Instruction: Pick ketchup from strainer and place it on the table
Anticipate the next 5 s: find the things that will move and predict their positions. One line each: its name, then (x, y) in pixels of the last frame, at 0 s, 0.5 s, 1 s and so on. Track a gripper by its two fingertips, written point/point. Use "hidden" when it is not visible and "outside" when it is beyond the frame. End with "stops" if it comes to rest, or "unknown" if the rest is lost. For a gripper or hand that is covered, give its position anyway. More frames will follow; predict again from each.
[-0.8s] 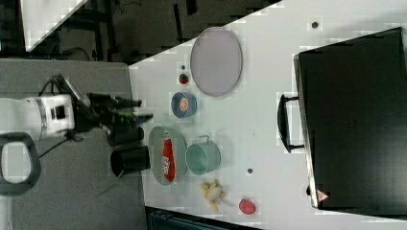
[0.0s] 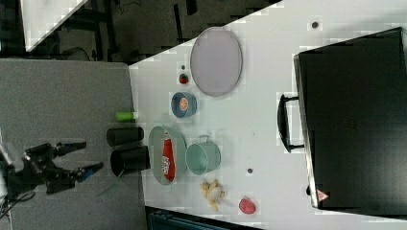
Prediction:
red ketchup bottle: (168, 158) (168, 158) (168, 158) (168, 158) (168, 158) (167, 156) (164, 156) (136, 152) (153, 128) (185, 117) (230, 119)
black robot gripper: (86, 145)/(103, 165) (102, 153)/(115, 162) (118, 160)/(127, 159) (148, 163)/(152, 159) (170, 163)/(171, 159) (171, 163)/(171, 161) (169, 166)/(170, 164) (136, 166)/(141, 164) (154, 141)/(159, 140) (189, 131)/(192, 129) (237, 135)/(237, 132)

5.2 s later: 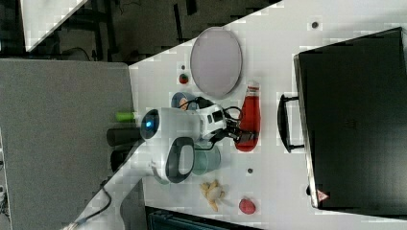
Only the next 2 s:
red ketchup bottle: (249, 120) (250, 128) (249, 127) stops
black robot gripper: (256, 137)/(255, 133) (257, 142)/(255, 136) (206, 126)/(213, 129) (155, 110)/(171, 122) (128, 102)/(149, 118)

